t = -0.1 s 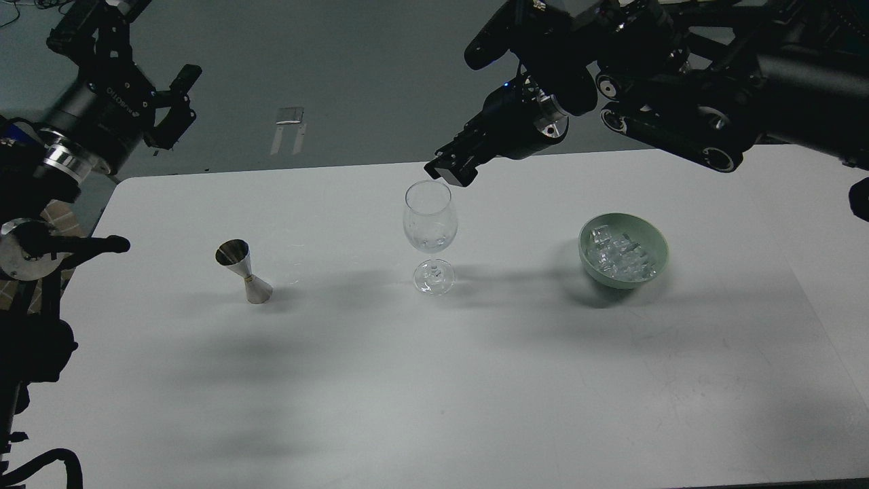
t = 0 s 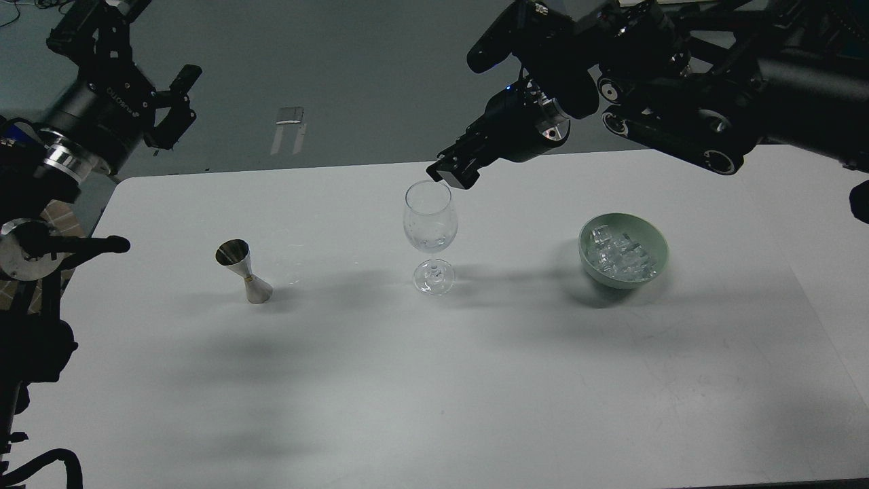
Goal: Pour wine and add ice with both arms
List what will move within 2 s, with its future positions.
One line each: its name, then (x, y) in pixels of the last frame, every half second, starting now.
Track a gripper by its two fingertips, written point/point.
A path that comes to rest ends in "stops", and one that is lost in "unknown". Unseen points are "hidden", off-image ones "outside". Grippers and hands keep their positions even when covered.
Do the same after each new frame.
clear ice cube: (437, 177) (430, 192) (422, 207) (427, 236) (430, 239)
robot's right gripper: (440, 176)/(443, 171) (431, 196)/(434, 192) (419, 209)/(437, 186) (401, 148)/(426, 125) outside

